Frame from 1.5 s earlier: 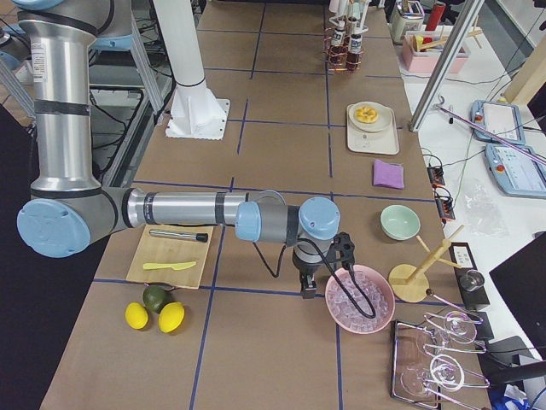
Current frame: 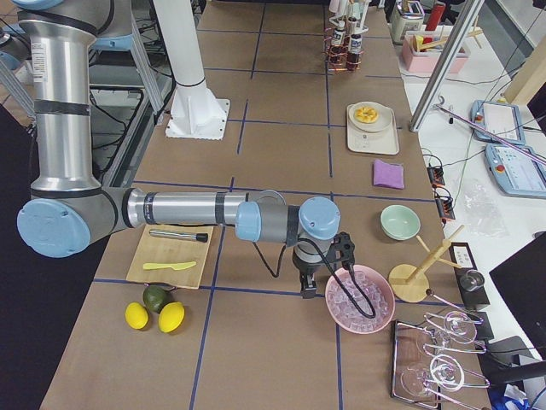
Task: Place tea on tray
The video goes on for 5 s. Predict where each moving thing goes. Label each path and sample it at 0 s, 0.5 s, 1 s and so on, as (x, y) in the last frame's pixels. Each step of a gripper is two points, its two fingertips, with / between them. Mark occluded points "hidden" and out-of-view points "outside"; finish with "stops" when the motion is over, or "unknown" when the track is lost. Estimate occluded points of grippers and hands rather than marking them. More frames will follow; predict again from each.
robot's left gripper: outside (323, 3)/(320, 10) (326, 11)/(326, 19) (328, 20)/(329, 29) (332, 25)/(332, 32) (333, 25)/(333, 33) (337, 23)/(338, 30) stops

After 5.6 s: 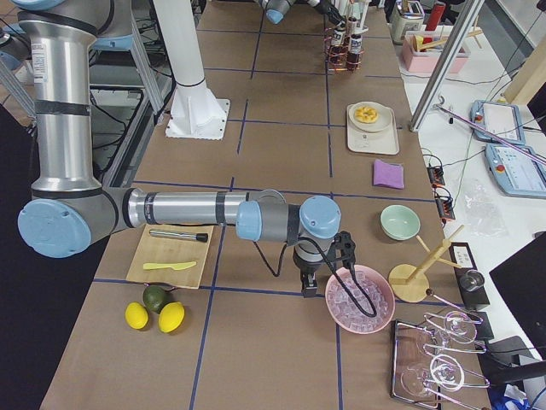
dark tea bottle with white cap: (338, 43) (338, 41) (338, 40) (338, 36) (339, 32) (338, 26) (337, 21) (334, 17) (330, 15) (328, 28) (326, 41)
robot's left gripper: (341, 25)/(342, 30) (341, 26)/(342, 30) (343, 24)/(343, 28) (344, 20)/(344, 23) (345, 17)/(344, 21) (346, 13)/(346, 16) (345, 6)/(345, 8) outside outside outside (332, 8)/(332, 10)

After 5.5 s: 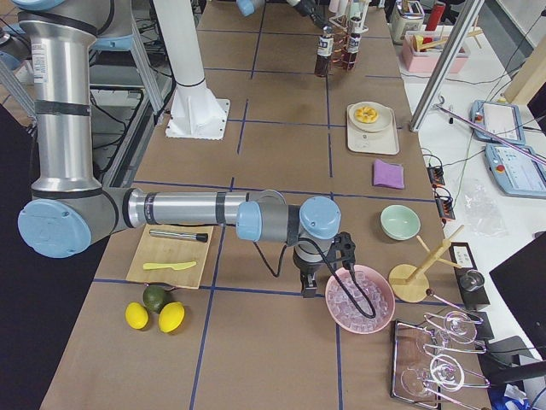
dark tea bottle with white cap: (324, 53) (320, 76) (316, 94) (313, 103) stops
robot's left gripper: (329, 30)/(329, 33) (321, 60)/(322, 64) (318, 80)/(319, 84) (315, 85)/(316, 90) (312, 77)/(314, 88) (306, 59)/(306, 68) (303, 42)/(302, 53) (308, 13)/(304, 23) outside/(306, 4) outside/(301, 4) outside/(300, 4)
robot's right gripper: (301, 261)/(305, 291) (301, 260)/(305, 291) (302, 260)/(306, 290) (302, 260)/(306, 290) (302, 260)/(306, 290) (303, 260)/(307, 290) (304, 259)/(308, 290) (303, 259)/(307, 290) (305, 256)/(309, 286) (309, 235)/(315, 264) (319, 186)/(326, 211)

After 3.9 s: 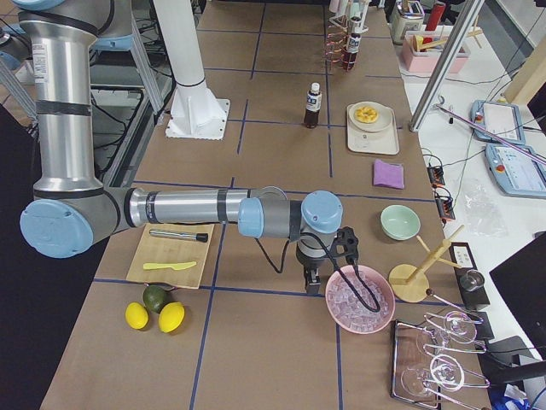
robot's right gripper: (304, 257)/(309, 287) (308, 238)/(314, 268) (316, 194)/(324, 219) (326, 131)/(330, 152) (319, 92)/(320, 110) (316, 77)/(317, 92) (316, 79)/(317, 92) (316, 80)/(316, 90) (315, 83)/(316, 91) stops

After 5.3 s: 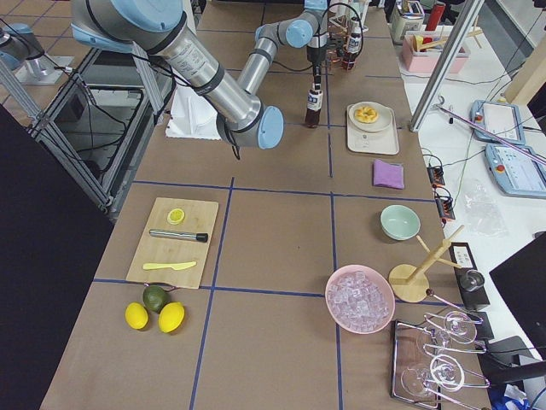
dark tea bottle with white cap: (314, 107) (343, 109) (364, 113) (367, 121) (369, 128) stops
robot's right gripper: (319, 83)/(320, 88) (346, 80)/(346, 85) (373, 93)/(374, 98) (377, 105)/(378, 109) (376, 106)/(377, 111) (374, 106)/(376, 112) (379, 89)/(381, 103) (384, 100)/(389, 116) (365, 169)/(377, 189) (321, 236)/(331, 261) (298, 263)/(303, 291)

